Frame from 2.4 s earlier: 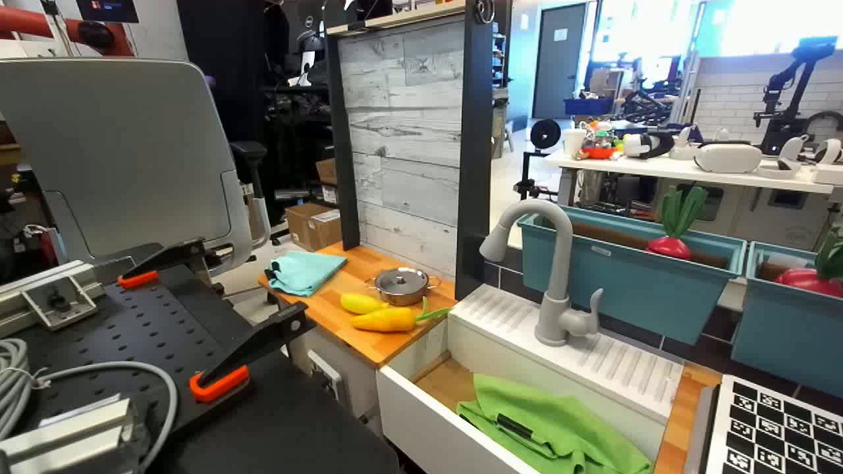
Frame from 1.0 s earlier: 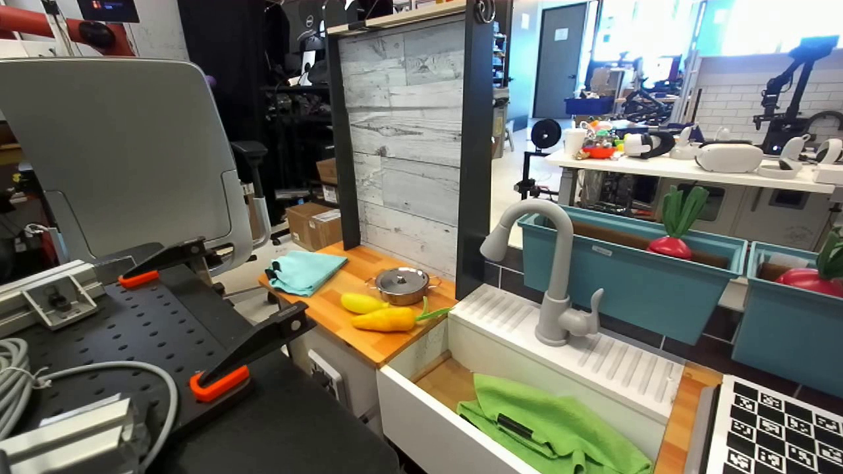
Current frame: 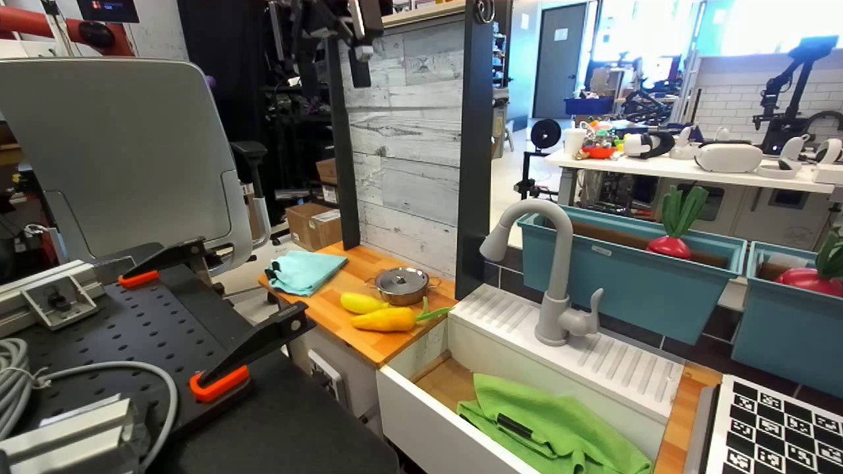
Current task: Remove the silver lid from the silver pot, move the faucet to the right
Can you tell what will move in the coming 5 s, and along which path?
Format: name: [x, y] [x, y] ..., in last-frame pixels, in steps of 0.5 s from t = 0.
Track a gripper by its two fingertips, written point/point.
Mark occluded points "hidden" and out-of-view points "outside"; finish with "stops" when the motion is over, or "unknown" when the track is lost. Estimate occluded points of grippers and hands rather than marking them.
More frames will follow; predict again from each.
silver pot lid: [400, 280] [400, 280] [400, 280] [400, 280] [400, 280] [400, 280] [400, 280] [400, 280] [398, 277] [393, 272] [382, 266]
gripper: [362, 86]/[316, 95] [378, 175]/[337, 170] [388, 230]/[353, 217] [404, 259]/[373, 243] [414, 276]/[387, 259] [414, 280]/[392, 266] [409, 278]/[402, 273] [408, 277]/[402, 274] [407, 275]/[402, 272] [400, 268]/[395, 265] [393, 261]/[387, 259]

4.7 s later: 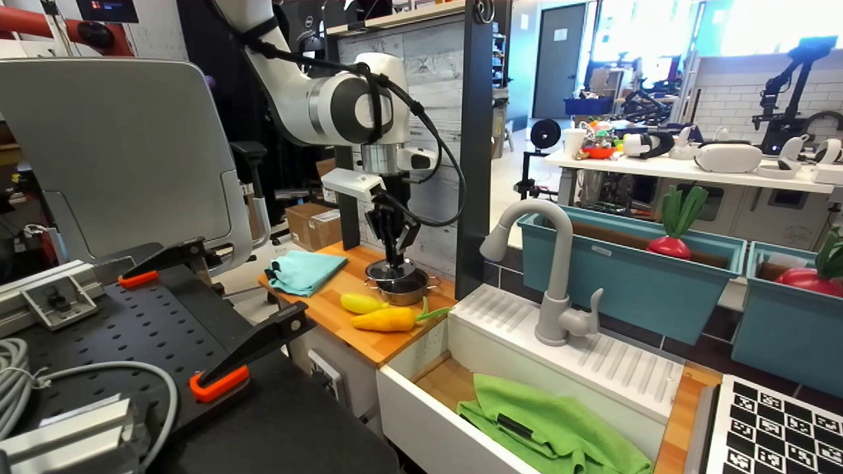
silver pot lid: [390, 270] [378, 264] [362, 260] [361, 261] [364, 272] stops
gripper: [398, 265]/[393, 262] [387, 257]/[381, 256] [369, 253]/[364, 252] [367, 254]/[361, 253] [373, 265]/[367, 263] [376, 272]/[365, 269] [383, 271]/[356, 265] [386, 266]/[354, 261] [382, 258]/[347, 253] [386, 242]/[349, 236] [406, 244]/[371, 226]

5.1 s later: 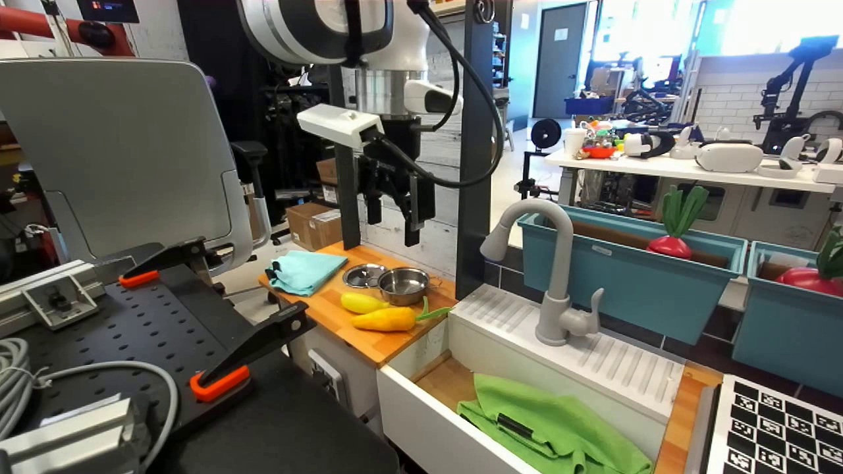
gripper: [410, 244]/[375, 225] [439, 247]/[411, 217] [465, 238]/[443, 206] [490, 237]/[476, 204] [491, 236]/[484, 206] [494, 237]/[490, 209] [503, 250]/[499, 227] [503, 248]/[502, 238] [503, 250]/[499, 240] [505, 255]/[499, 244] [508, 258]/[500, 247]

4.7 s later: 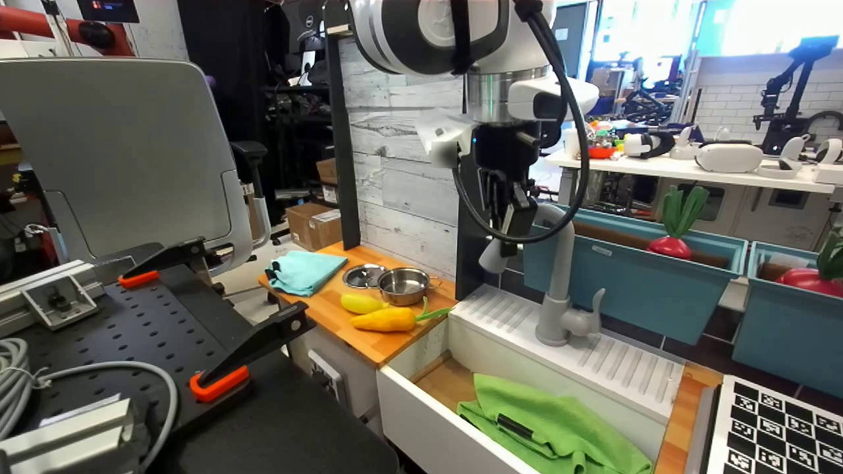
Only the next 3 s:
gripper: [507, 257]/[500, 246] [509, 260]/[501, 247] [509, 261]/[502, 248] [523, 287]/[510, 262] [531, 303]/[510, 259] [527, 302]/[502, 258] [513, 266]/[482, 230]

